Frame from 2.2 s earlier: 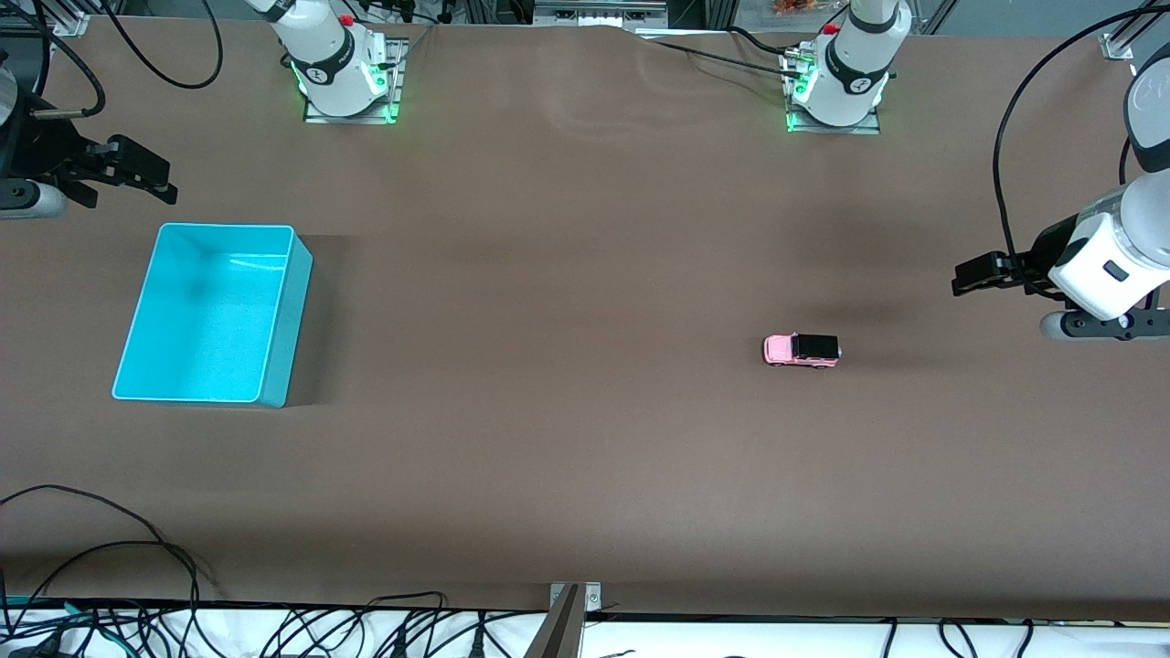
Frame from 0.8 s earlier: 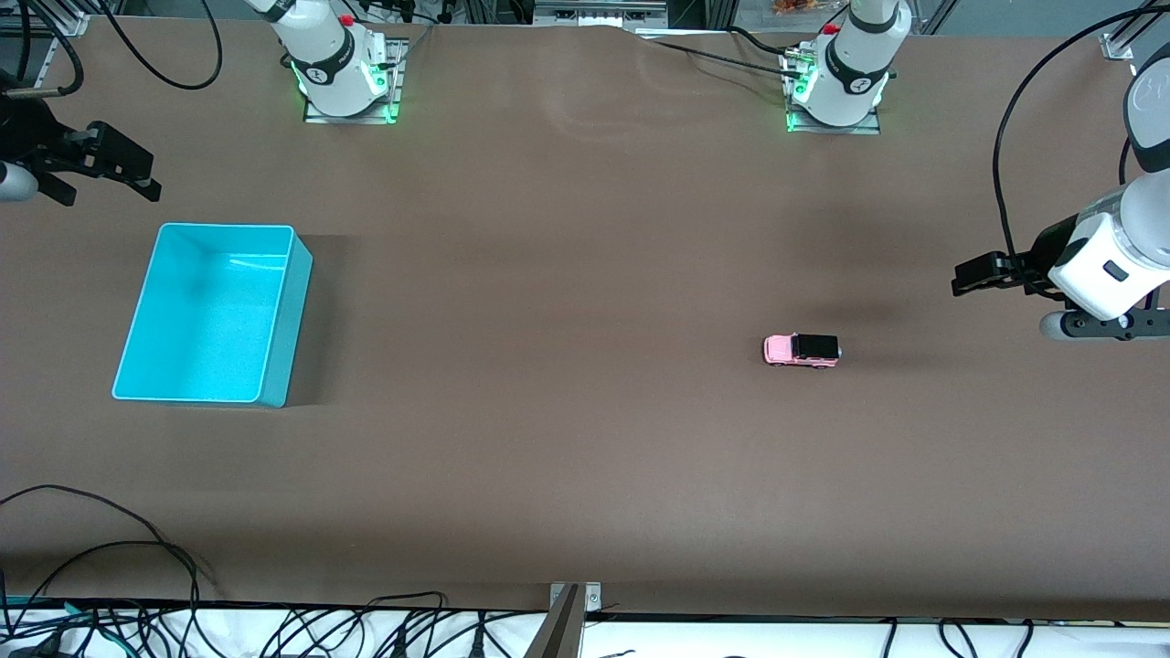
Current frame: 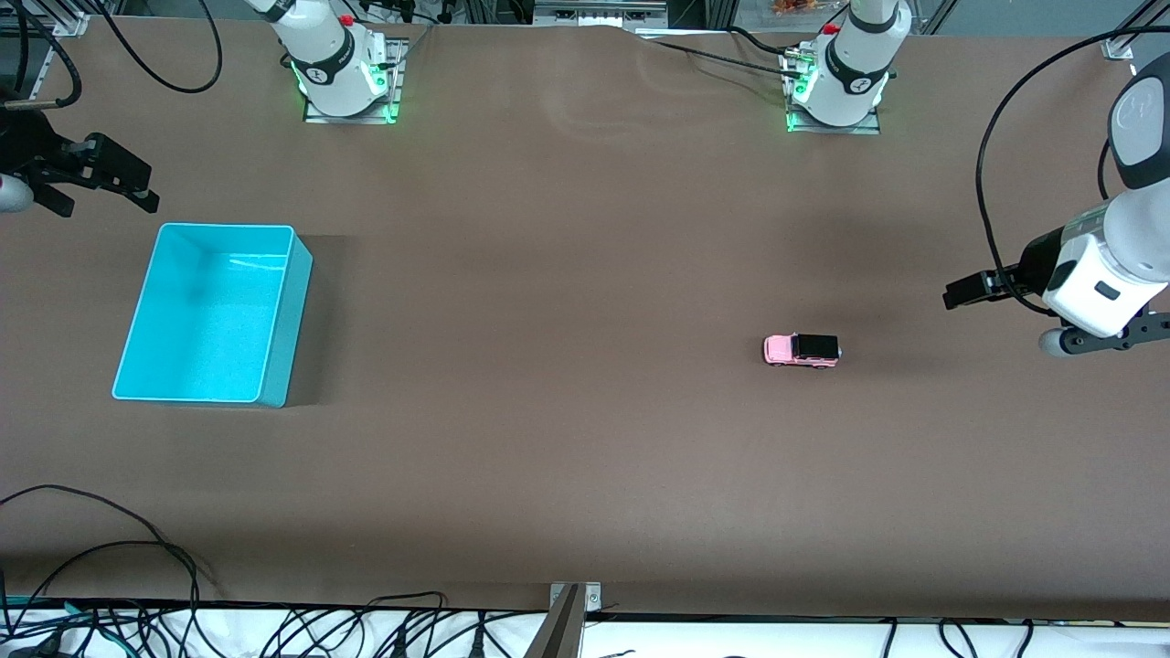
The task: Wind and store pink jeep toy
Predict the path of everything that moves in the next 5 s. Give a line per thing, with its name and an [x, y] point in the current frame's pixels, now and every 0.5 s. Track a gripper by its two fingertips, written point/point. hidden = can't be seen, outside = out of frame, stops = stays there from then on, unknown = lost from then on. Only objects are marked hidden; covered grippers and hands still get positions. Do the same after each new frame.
robot's left gripper: [949, 301]/[1011, 290] [932, 314]/[991, 296] [932, 314]/[991, 296] [924, 315]/[983, 296] [920, 316]/[979, 297] [920, 315]/[978, 297] [919, 316]/[977, 297] [916, 316]/[974, 297] [915, 316]/[973, 297] [902, 324]/[955, 296] [859, 359]/[888, 313]

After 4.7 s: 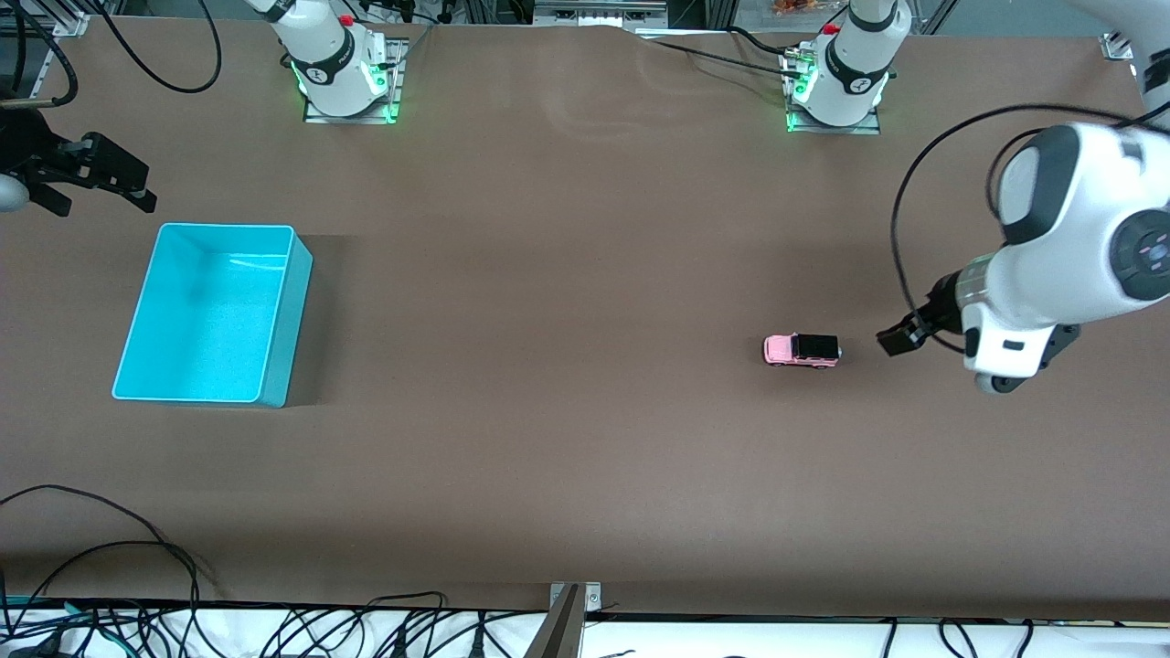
pink toy jeep with black roof: [803, 349] [803, 349] [803, 349] [802, 351] [801, 352] [801, 353] [812, 354] [858, 357] [892, 358] [897, 356] [878, 353]
robot's left gripper: [882, 337]/[928, 301] [846, 365]/[865, 315] [826, 376]/[826, 327] [816, 380]/[810, 334] [805, 366]/[801, 342] [804, 366]/[801, 342] [815, 367]/[812, 343] [859, 370]/[857, 346] [921, 372]/[919, 348] [939, 371]/[938, 340] [1017, 358]/[1020, 305]

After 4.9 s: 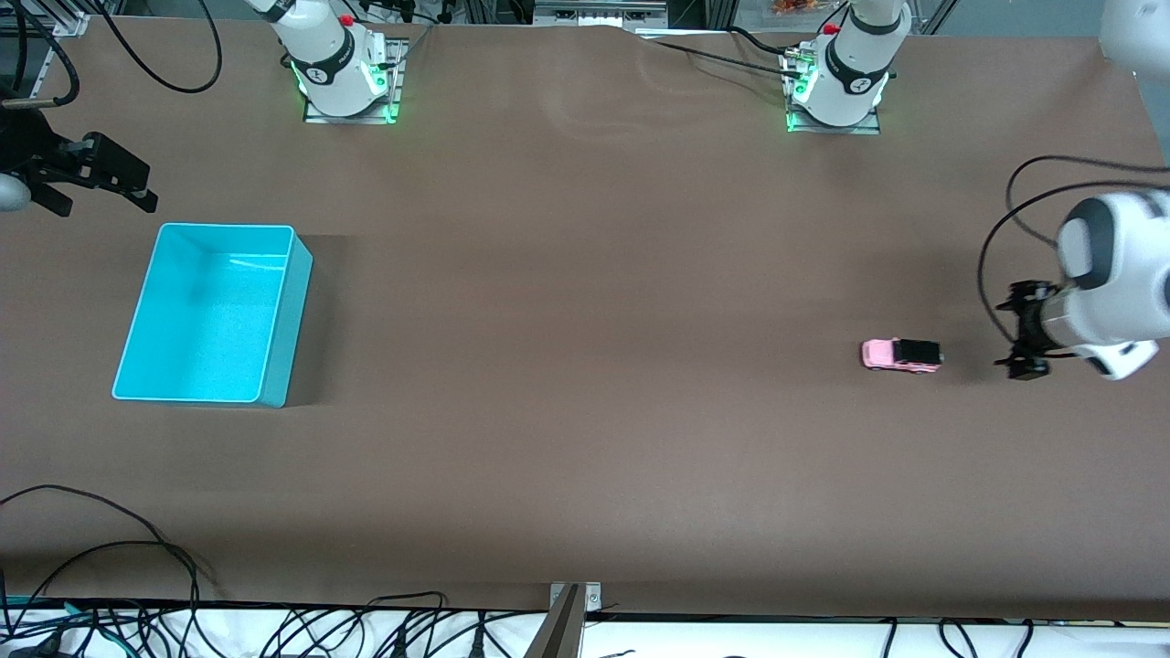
pink toy jeep with black roof: [901, 355] [785, 345] [627, 332] [422, 312] [336, 302] [316, 300] stops
robot's left gripper: [1000, 362]/[1002, 311] [1044, 356]/[1065, 303] [1060, 352]/[1120, 324] [1043, 342]/[1112, 332] [1032, 342]/[1101, 332] [1032, 341]/[1101, 332] [1032, 341]/[1101, 332] [1032, 341]/[1101, 332] [994, 339]/[1064, 335] [1005, 336]/[1077, 332] [1007, 335]/[1079, 331]
robot's right gripper: [72, 210]/[150, 205] [72, 210]/[150, 205] [72, 210]/[150, 205] [72, 210]/[150, 205] [72, 210]/[150, 205] [72, 210]/[150, 205] [73, 210]/[151, 206] [80, 213]/[158, 208] [85, 212]/[163, 207] [111, 219]/[187, 211] [115, 226]/[190, 219]

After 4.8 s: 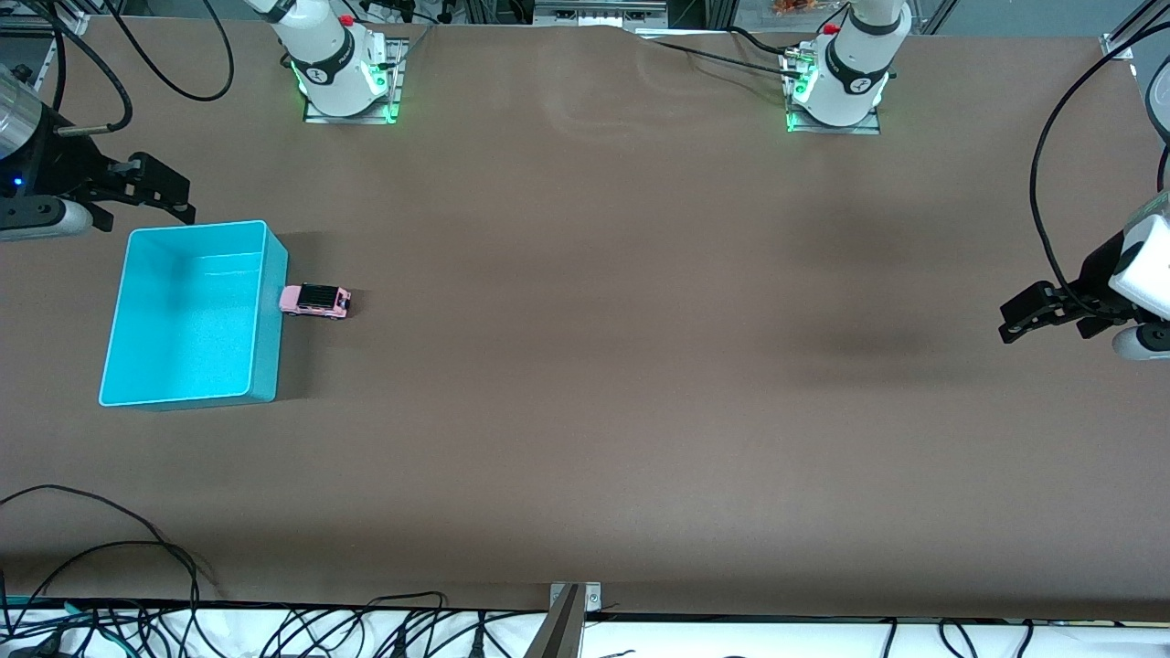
robot's right gripper: [113, 224]/[188, 217] [128, 231]/[200, 225] [147, 247]/[215, 242] [186, 267]/[248, 261] [235, 272]/[290, 268] [257, 274]/[308, 275] [268, 270]/[313, 286] [285, 266]/[314, 299] [303, 271]/[316, 312] [316, 278]/[320, 321] [321, 291]/[324, 316]

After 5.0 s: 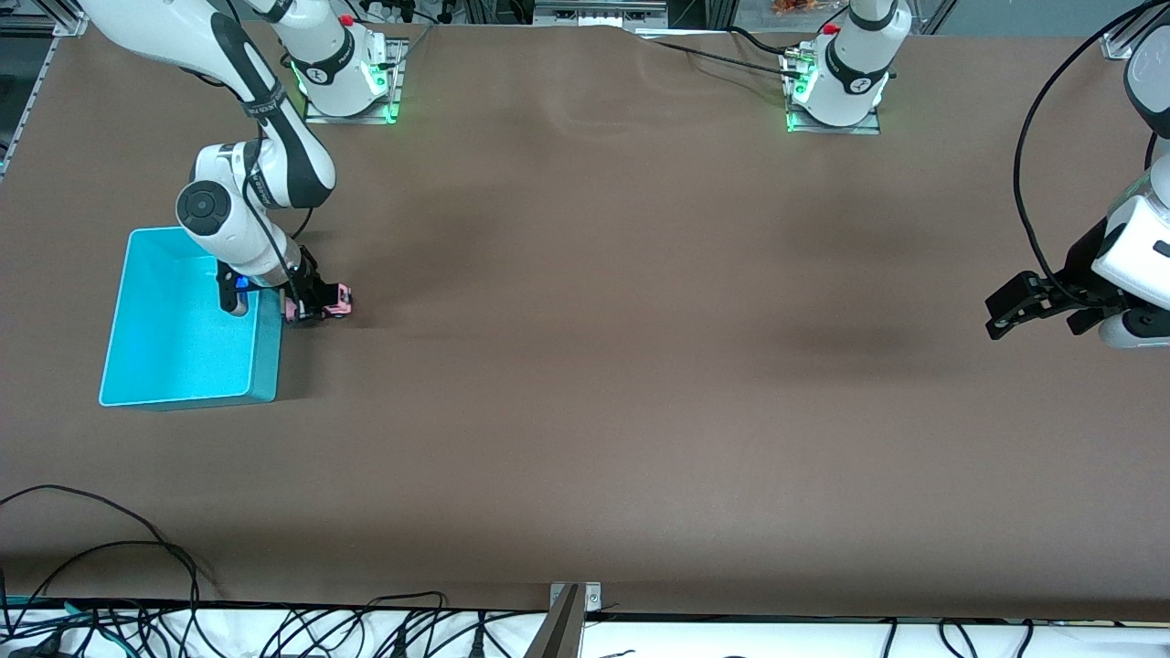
pink toy jeep with black roof: [316, 302] [310, 318] [303, 334] [260, 321] [217, 308] [199, 305] [186, 305] [198, 304] stops
robot's left gripper: [994, 331]/[1069, 327] [990, 331]/[1065, 327] [988, 330]/[1063, 327] [987, 330]/[1062, 327] [984, 330]/[1059, 327] [982, 329]/[1057, 326] [977, 324]/[1051, 321] [976, 323]/[1051, 320] [975, 322]/[1050, 320] stops
robot's right gripper: [321, 291]/[324, 316] [317, 306]/[319, 329] [310, 322]/[312, 346] [292, 315]/[303, 338] [219, 298]/[241, 315] [173, 268]/[200, 281] [176, 292]/[203, 303] [191, 294]/[216, 305] [189, 295]/[214, 306] [184, 294]/[221, 308] [164, 291]/[213, 310]

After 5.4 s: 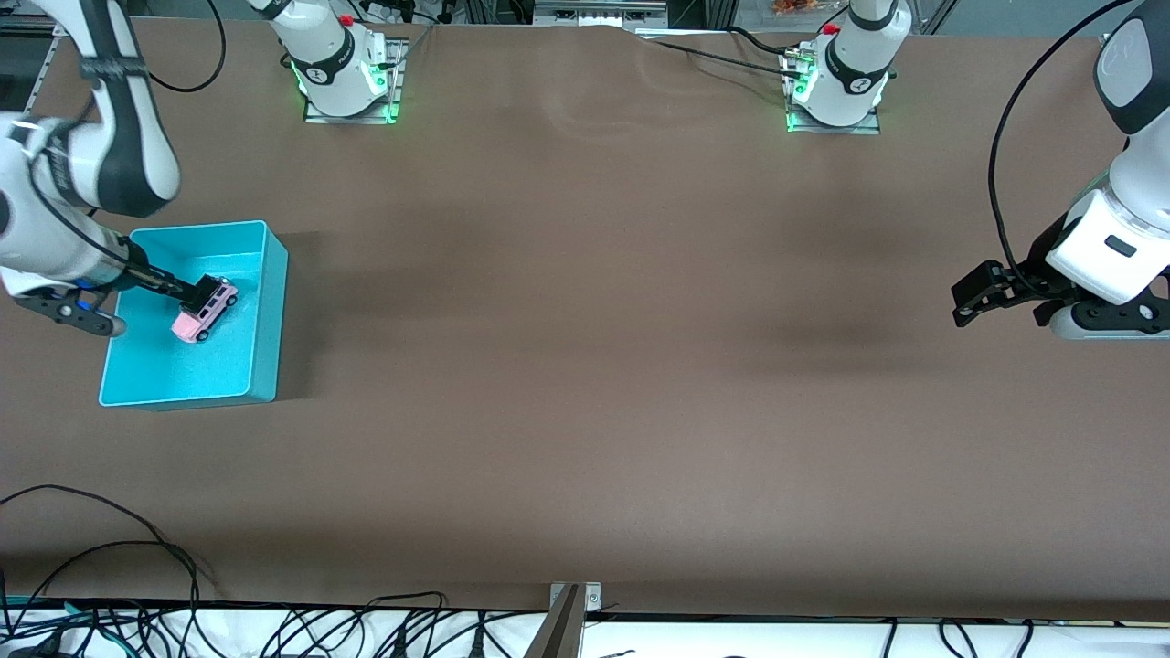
robot's left gripper: [960, 319]/[1034, 318] [964, 319]/[1038, 318] [961, 319]/[1036, 318] [960, 318]/[1034, 318] [955, 313]/[1027, 309] [962, 313]/[1034, 308] [959, 305]/[1030, 299] [947, 287]/[1017, 281] stops
robot's right gripper: [138, 271]/[190, 293] [142, 249]/[191, 273] [163, 243]/[215, 262] [98, 244]/[153, 258] [102, 249]/[163, 254] [96, 244]/[160, 246] [91, 244]/[156, 245] [67, 245]/[139, 246] [81, 249]/[158, 247] stops

